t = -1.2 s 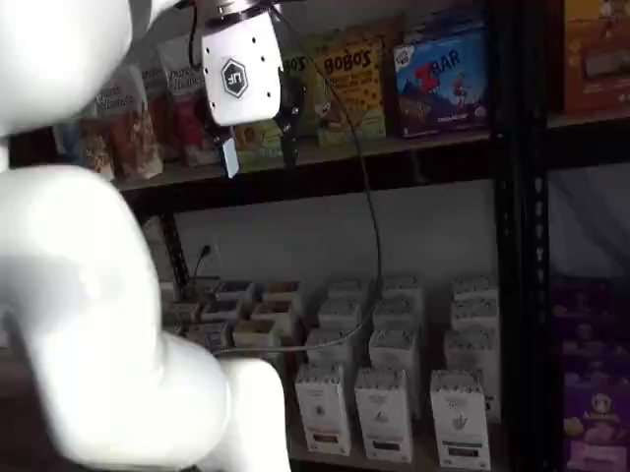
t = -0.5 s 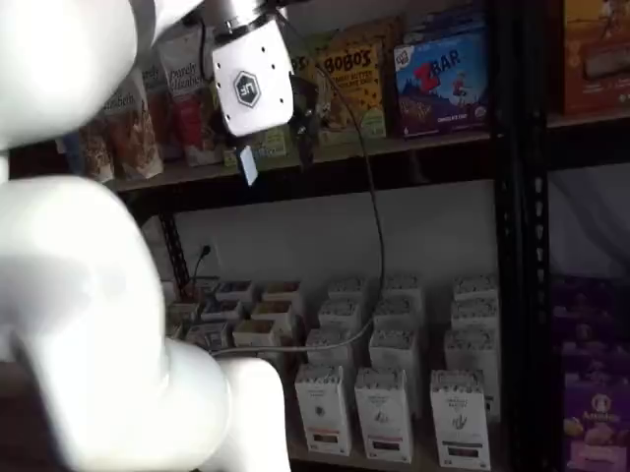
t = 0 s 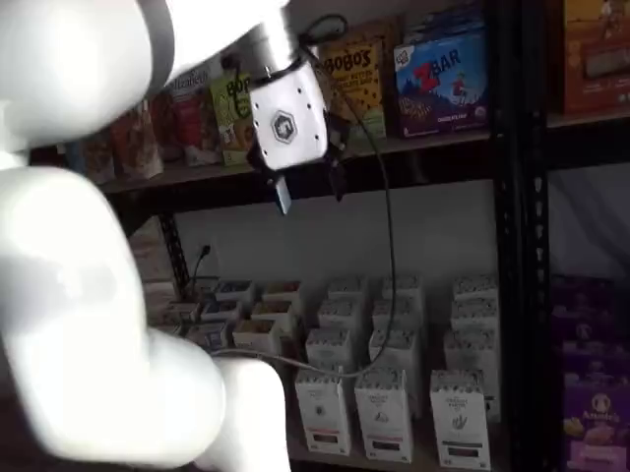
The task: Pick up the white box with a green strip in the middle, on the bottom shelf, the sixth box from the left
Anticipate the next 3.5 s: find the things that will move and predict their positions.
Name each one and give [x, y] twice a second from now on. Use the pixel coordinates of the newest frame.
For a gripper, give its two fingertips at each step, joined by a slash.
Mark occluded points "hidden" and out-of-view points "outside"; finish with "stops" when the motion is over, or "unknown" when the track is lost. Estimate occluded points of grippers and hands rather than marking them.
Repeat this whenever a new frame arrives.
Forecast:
gripper: [287, 204]/[338, 191] [318, 246]/[367, 238] [331, 293]/[378, 289] [336, 340]/[380, 338] [340, 368]/[382, 368] [349, 368]/[389, 366] [370, 375]/[409, 373] [392, 373]/[431, 371]

